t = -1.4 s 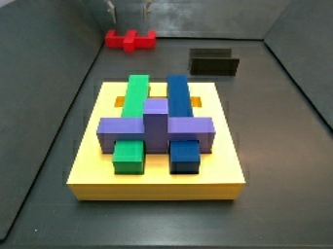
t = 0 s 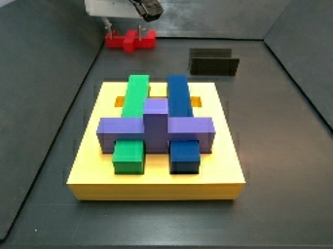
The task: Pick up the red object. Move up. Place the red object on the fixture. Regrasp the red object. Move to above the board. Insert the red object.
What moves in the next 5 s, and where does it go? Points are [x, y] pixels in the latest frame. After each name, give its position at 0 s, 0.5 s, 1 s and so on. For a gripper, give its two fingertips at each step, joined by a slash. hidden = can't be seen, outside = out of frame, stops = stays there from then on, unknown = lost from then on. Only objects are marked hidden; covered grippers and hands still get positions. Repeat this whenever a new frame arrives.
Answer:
red three-legged block: [130, 41] [128, 40] [127, 40] [126, 40] [125, 40] [125, 40] [129, 37] [136, 33] [143, 29] [152, 27] [166, 28]
robot gripper: [111, 39]/[140, 41] [114, 42]/[136, 43] [117, 45]/[133, 46] [118, 46]/[131, 47] [118, 46]/[130, 47] [117, 46]/[130, 47] [121, 43]/[135, 45] [128, 39]/[142, 40] [135, 34]/[150, 35] [144, 31]/[160, 32] [157, 30]/[174, 31]

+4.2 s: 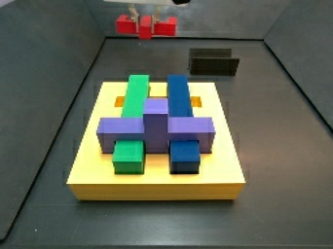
red three-legged block: [146, 27] [157, 27] [172, 29] [187, 31] [197, 37] [207, 44] [215, 49] [219, 50] stops
robot gripper: [137, 32]/[153, 33] [148, 30]/[164, 32] [165, 30]/[181, 31] [178, 33]/[195, 32] [190, 38]/[207, 38] [201, 44]/[218, 44] [210, 49]/[226, 49] [215, 51]/[232, 50] [214, 50]/[236, 49] [208, 50]/[240, 49] [206, 49]/[242, 48]

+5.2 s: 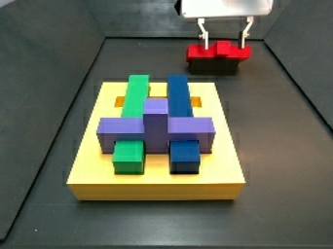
robot gripper: [207, 49]/[242, 48] [208, 50]/[244, 49] [208, 48]/[243, 48] [207, 46]/[242, 46] [207, 45]/[242, 45] [207, 44]/[243, 45] [206, 45]/[242, 46] [207, 46]/[240, 47] [210, 47]/[235, 48] [214, 47]/[232, 48] [213, 46]/[230, 46]

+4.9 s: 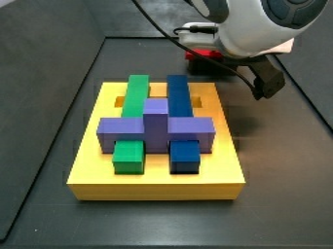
red three-legged block: [218, 51] [217, 50] [219, 37] hidden hidden hidden [216, 1] [201, 7] [182, 15] [166, 26] [164, 49]
robot gripper: [213, 46]/[230, 46] [213, 45]/[229, 45] [214, 31]/[231, 32] outside outside outside outside outside outside outside [149, 35]/[177, 34]

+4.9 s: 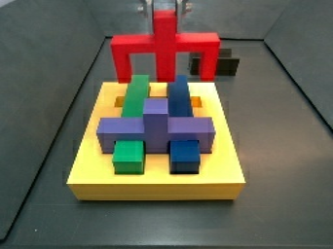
red three-legged block: [165, 48] [157, 55] [159, 60] [159, 60] [159, 59] [159, 60] [162, 58] [160, 58] [156, 62] [155, 68] [156, 74]
robot gripper: [151, 34]/[179, 33] [141, 42]/[169, 40] [144, 48]/[171, 46] [144, 48]/[171, 46] [143, 47]/[171, 45] [143, 48]/[171, 46] [146, 46]/[174, 44] [145, 46]/[173, 44] [141, 50]/[169, 48] [140, 56]/[167, 55] [142, 62]/[168, 61]

